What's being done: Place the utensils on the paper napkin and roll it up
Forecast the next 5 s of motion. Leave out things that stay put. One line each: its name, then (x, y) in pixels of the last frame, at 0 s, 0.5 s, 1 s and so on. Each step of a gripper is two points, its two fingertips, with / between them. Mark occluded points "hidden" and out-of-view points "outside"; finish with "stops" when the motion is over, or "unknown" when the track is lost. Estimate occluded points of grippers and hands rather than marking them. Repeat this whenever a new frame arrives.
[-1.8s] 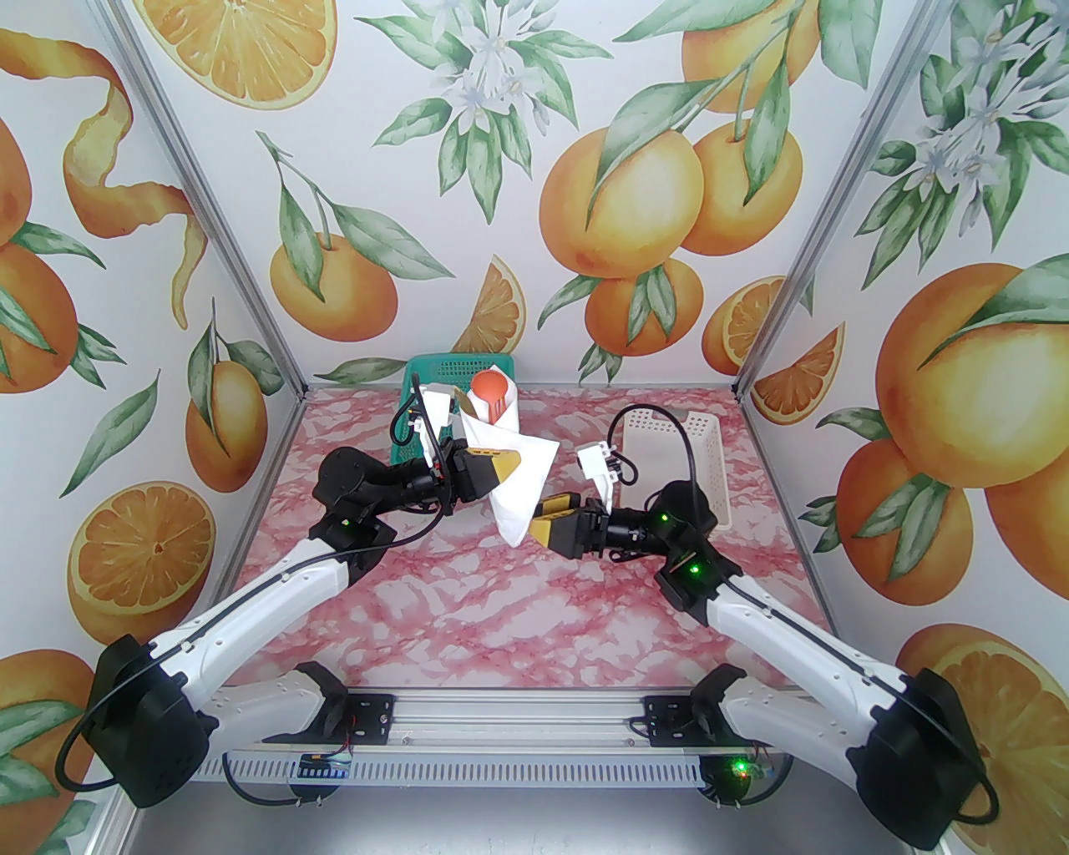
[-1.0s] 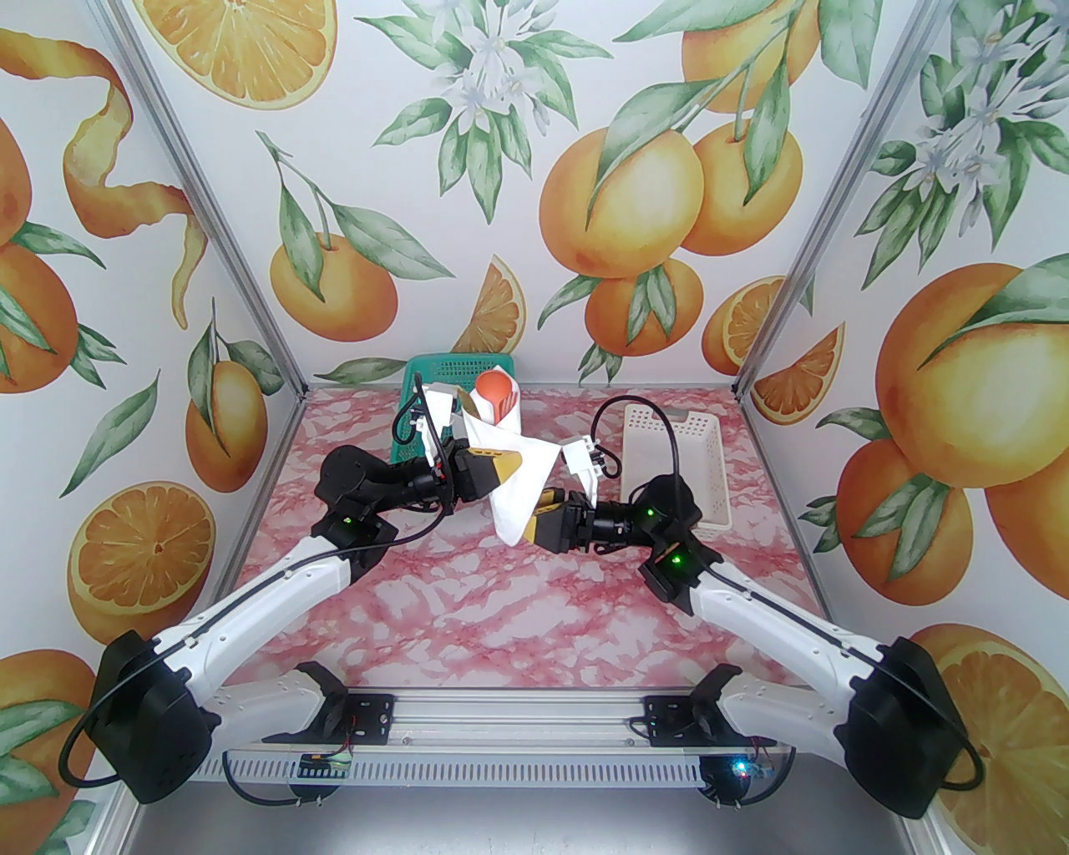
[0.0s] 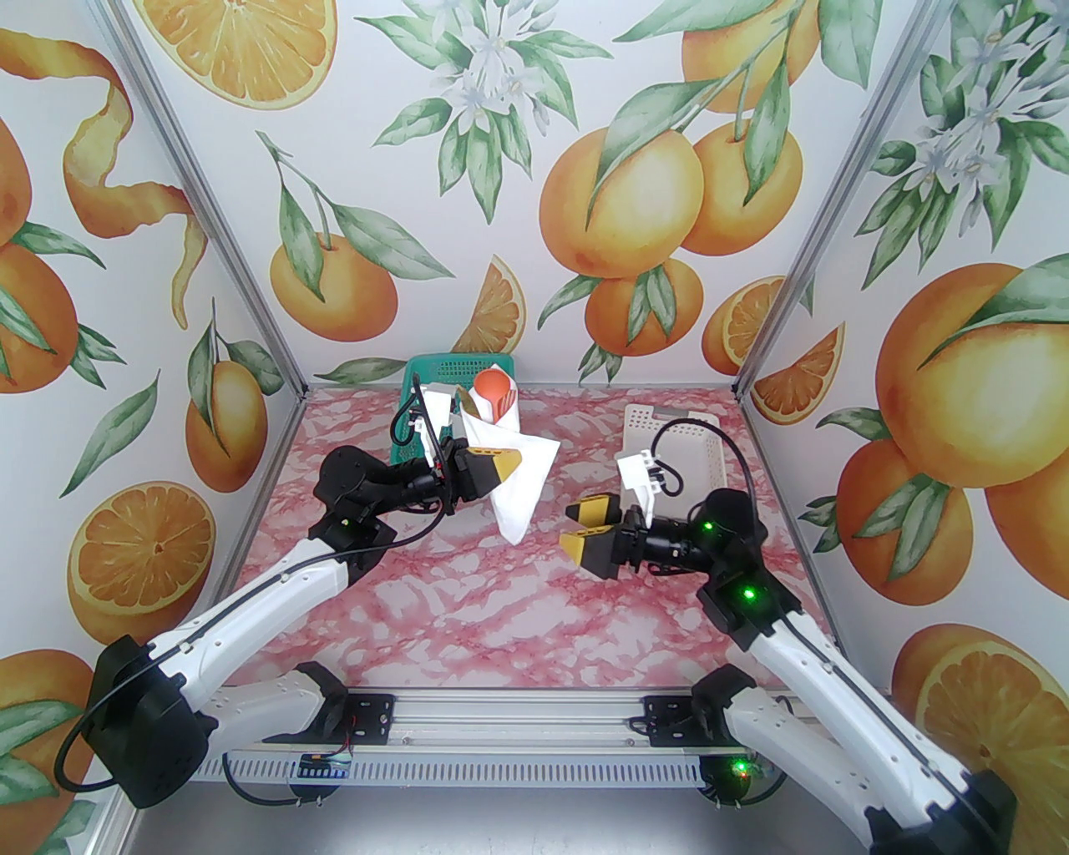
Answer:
right gripper: (560, 538)/(565, 511) (545, 526)/(550, 505) (530, 514)/(536, 500) (515, 503)/(521, 494) (515, 504)/(521, 495) (515, 505)/(521, 497) (516, 508)/(523, 498) (529, 516)/(535, 495) (531, 518)/(536, 496) (539, 518)/(546, 494) (541, 530)/(546, 495)

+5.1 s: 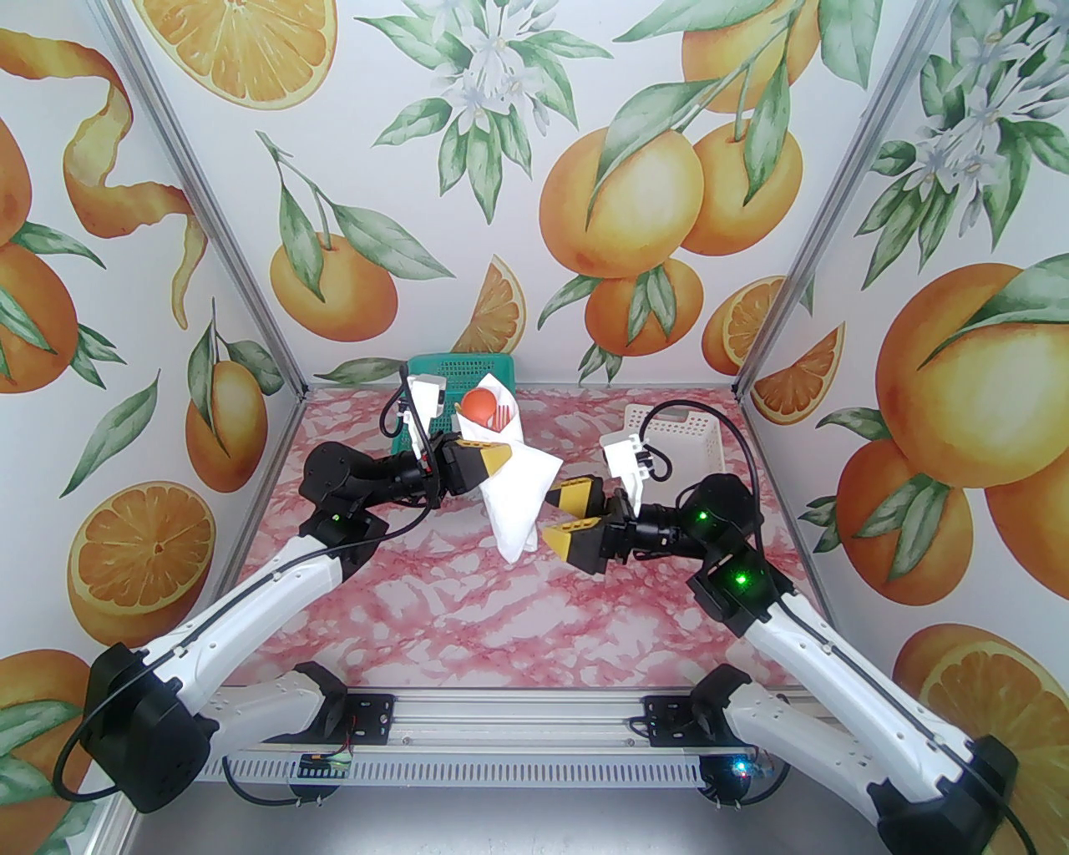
right gripper: (541, 533)/(545, 496) (547, 524)/(551, 495) (552, 516)/(557, 493) (544, 518)/(550, 496) (526, 526)/(533, 503) (539, 523)/(545, 501) (529, 525)/(536, 504) (522, 530)/(529, 504) (518, 530)/(525, 504) stops

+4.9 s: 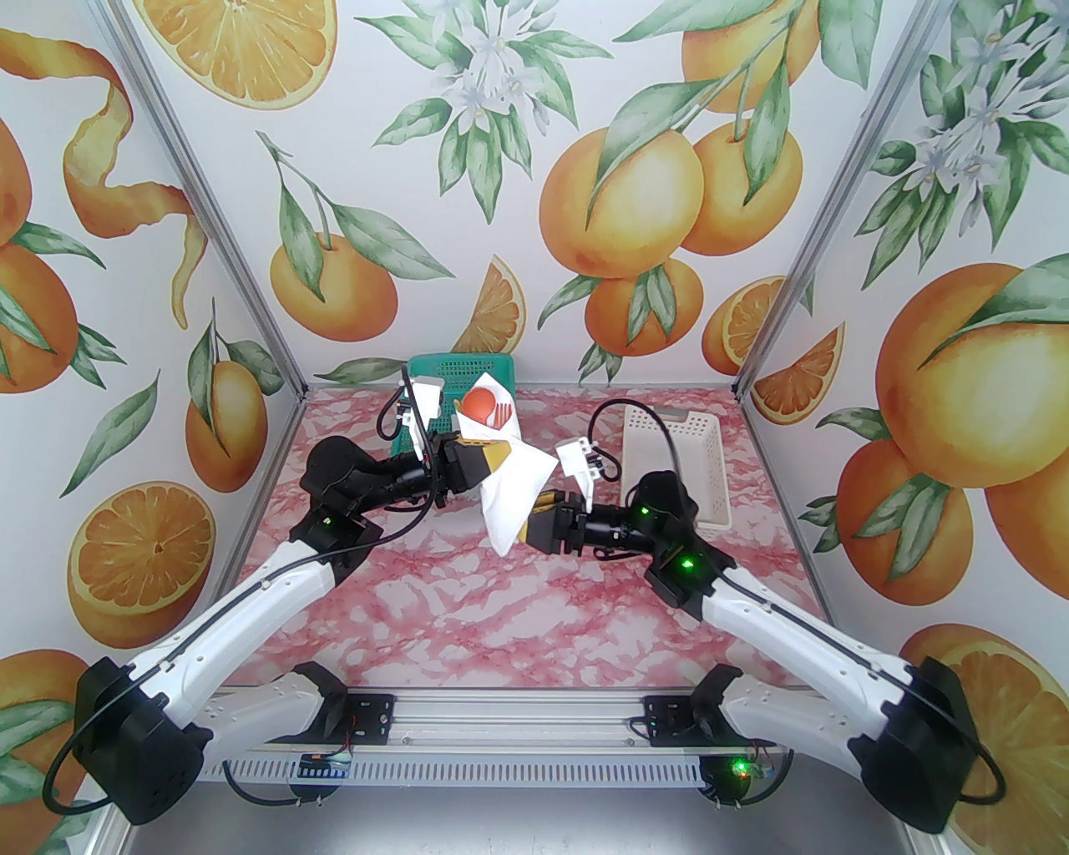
white napkin roll with orange utensils: (503, 464) (502, 463) (501, 462) (499, 459) (499, 456) (501, 458) (503, 459) (500, 455) (504, 447) (511, 436) (516, 430)
left gripper: (511, 446)/(504, 443) (509, 445)/(503, 442) (508, 443)/(501, 440) (508, 440)/(501, 437) (508, 438)/(501, 434) (508, 444)/(501, 439) (504, 453)/(489, 428) (504, 460)/(488, 431) (505, 470)/(490, 433) (507, 480)/(494, 435) (512, 480)/(499, 442)
right gripper: (511, 526)/(519, 504) (512, 529)/(521, 501) (512, 528)/(523, 496) (510, 517)/(522, 486) (504, 503)/(516, 488) (504, 498)/(513, 491) (506, 501)/(514, 493) (504, 497)/(512, 490) (509, 492)/(516, 486) (517, 486)/(523, 480) (519, 482)/(526, 476)

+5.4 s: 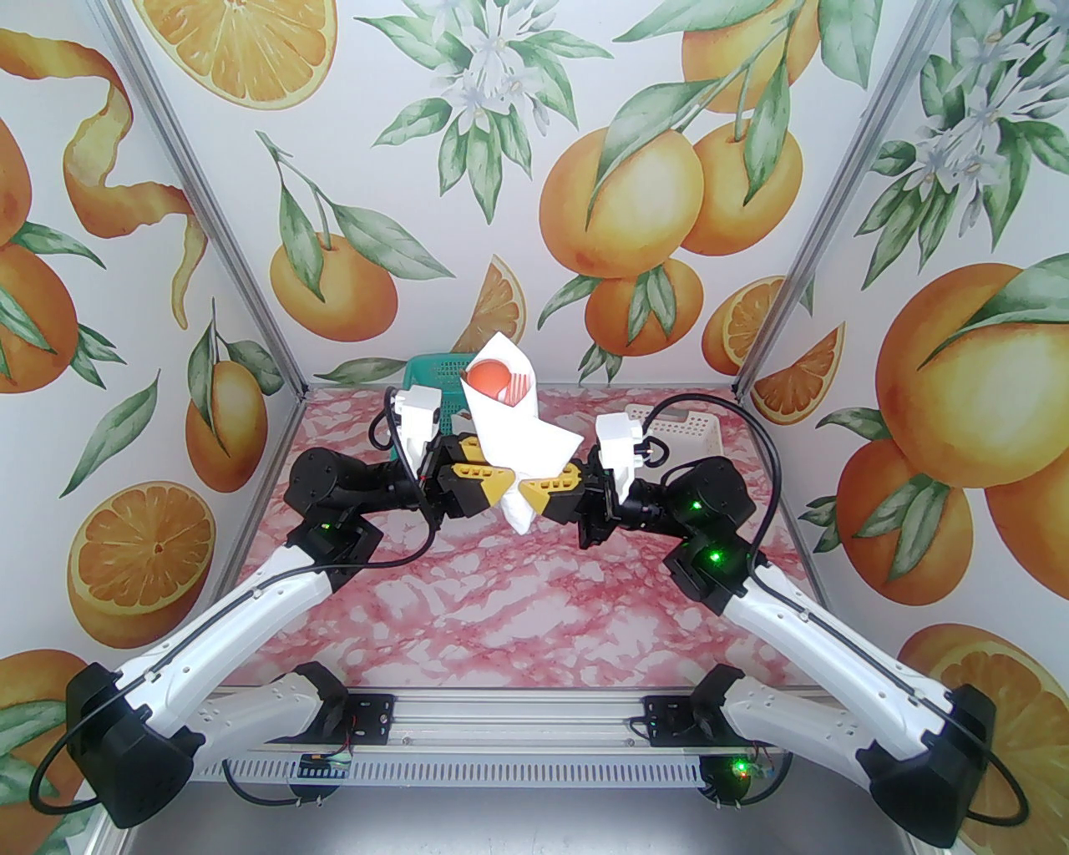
left gripper: (515, 474)/(503, 448) (519, 476)/(511, 464) (521, 478)/(513, 468) (523, 476)/(515, 467) (525, 468)/(517, 461) (521, 460)/(513, 455) (518, 456)/(511, 451) (518, 455)/(511, 450) (519, 456)/(512, 451) (522, 461)/(515, 456) (525, 467)/(518, 462)
right gripper: (518, 484)/(524, 478) (509, 488)/(516, 481) (508, 493)/(517, 482) (512, 507)/(528, 479) (521, 521)/(537, 478) (512, 513)/(530, 471) (506, 509)/(525, 470) (502, 508)/(520, 473) (499, 503)/(514, 478) (508, 504)/(521, 483) (519, 512)/(532, 481)

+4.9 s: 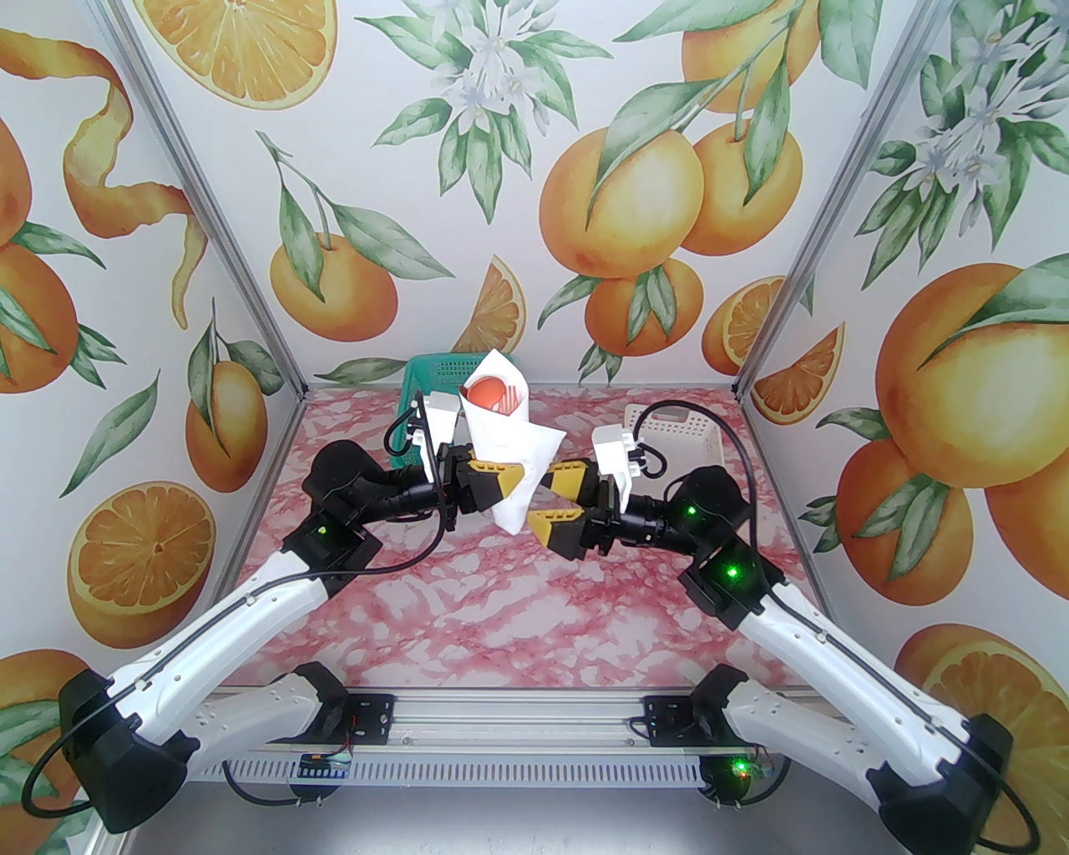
left gripper: (524, 468)/(518, 463) (526, 466)/(518, 459) (516, 468)/(507, 445) (504, 470)/(495, 431) (493, 473)/(483, 416) (495, 470)/(487, 423) (499, 468)/(492, 432) (506, 470)/(499, 449) (512, 473)/(505, 462) stops
right gripper: (526, 516)/(540, 479) (498, 499)/(509, 488) (500, 498)/(511, 488) (503, 496)/(512, 488) (506, 494)/(513, 488) (504, 494)/(511, 488) (502, 494)/(509, 488) (499, 495)/(505, 488) (499, 502)/(512, 487) (515, 493)/(529, 470) (540, 464)/(544, 443)

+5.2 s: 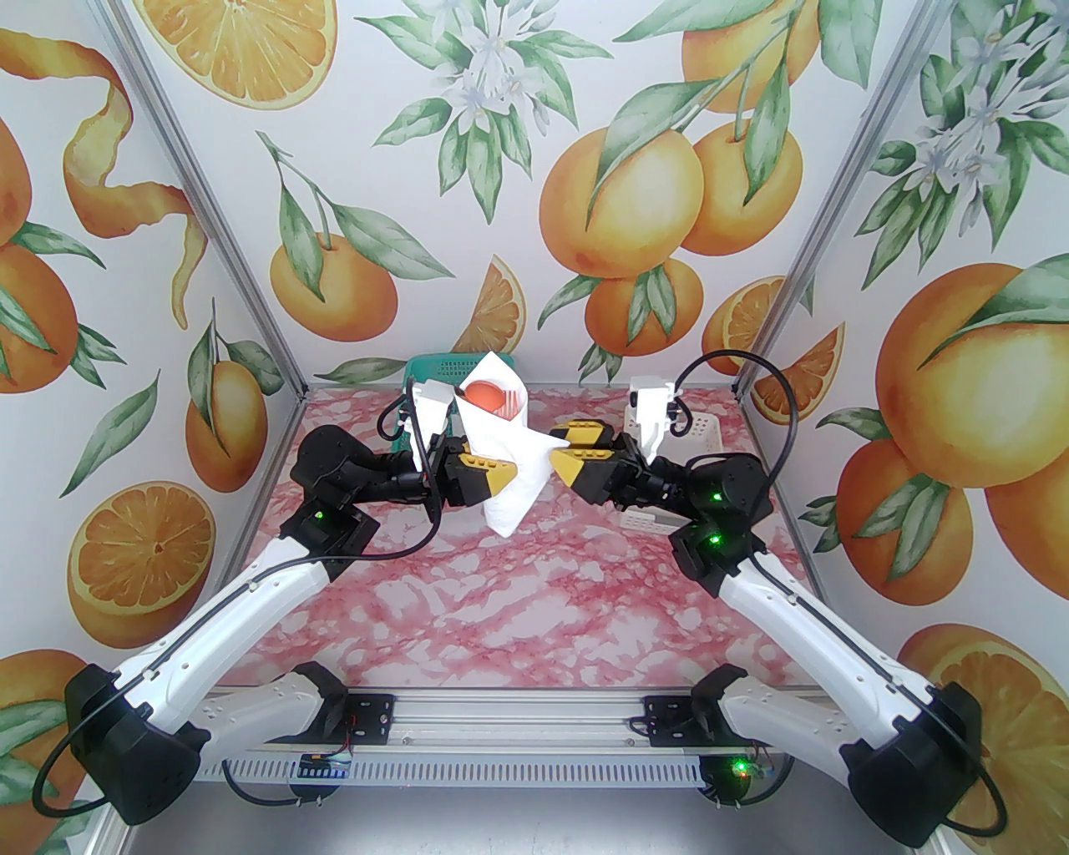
white napkin roll with orange utensils: (504, 444) (503, 442) (499, 441) (495, 437) (492, 432) (488, 429) stops
left gripper: (518, 468)/(511, 461) (519, 466)/(512, 459) (519, 465)/(512, 458) (518, 460)/(511, 454) (516, 455)/(510, 448) (507, 448)/(500, 443) stops
right gripper: (550, 453)/(550, 433) (549, 438)/(552, 432) (530, 431)/(534, 424) (512, 426)/(515, 420) (504, 417)/(507, 408) (568, 397)/(573, 389) (548, 421)/(552, 413) (521, 448)/(525, 441) (502, 464)/(506, 458) stops

